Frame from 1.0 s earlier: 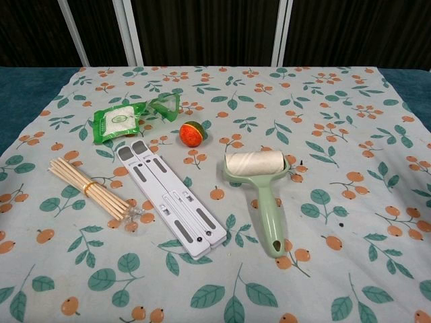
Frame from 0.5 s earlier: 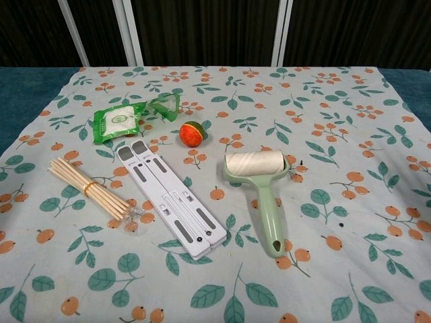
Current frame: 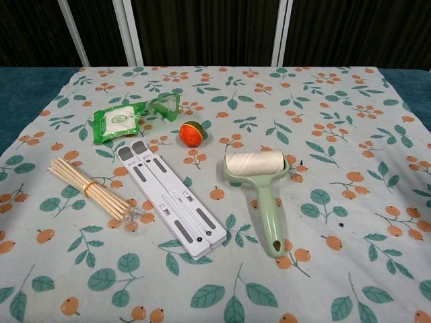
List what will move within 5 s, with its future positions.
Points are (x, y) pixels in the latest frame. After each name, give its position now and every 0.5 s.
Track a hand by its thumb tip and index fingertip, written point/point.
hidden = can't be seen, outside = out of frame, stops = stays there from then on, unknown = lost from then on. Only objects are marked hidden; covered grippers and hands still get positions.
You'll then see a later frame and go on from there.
red and green ball: (192, 134) (192, 134) (192, 134) (192, 134) (192, 134) (191, 134) (185, 138) (183, 143) (182, 139) (204, 97) (232, 48)
right robot hand: outside outside (352, 138)/(324, 67) (264, 123)/(242, 66) (218, 139)/(202, 94) (200, 151)/(186, 108) (189, 154)/(178, 120) (187, 154)/(177, 130) (187, 150)/(178, 127) (206, 109)/(201, 83) (231, 60)/(232, 31)

